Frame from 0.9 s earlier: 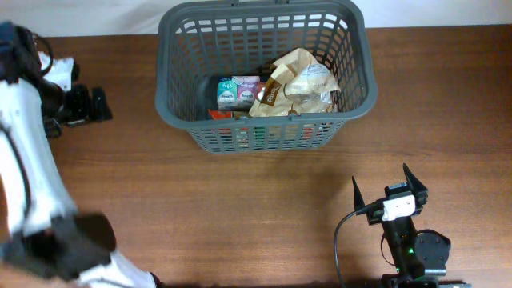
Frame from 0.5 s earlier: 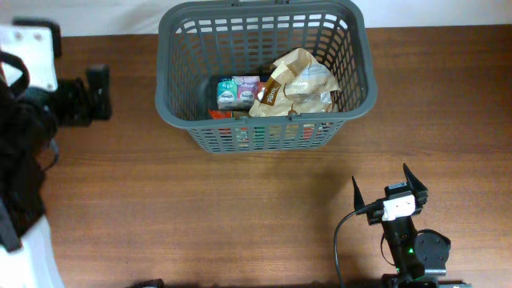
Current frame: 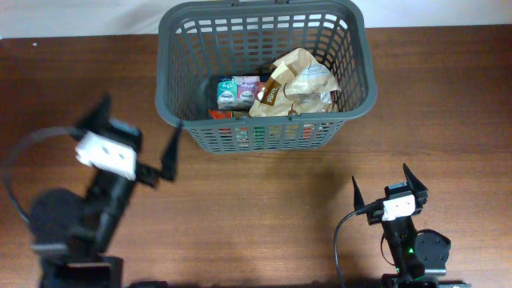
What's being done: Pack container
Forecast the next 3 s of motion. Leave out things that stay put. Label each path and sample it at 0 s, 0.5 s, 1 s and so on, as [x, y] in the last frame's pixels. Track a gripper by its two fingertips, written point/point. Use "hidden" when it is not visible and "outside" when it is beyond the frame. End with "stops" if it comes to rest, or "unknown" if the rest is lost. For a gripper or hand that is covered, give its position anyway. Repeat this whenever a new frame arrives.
robot's left gripper: [124, 105]/[180, 127] [157, 165]/[201, 184] [169, 175]/[210, 194] stops

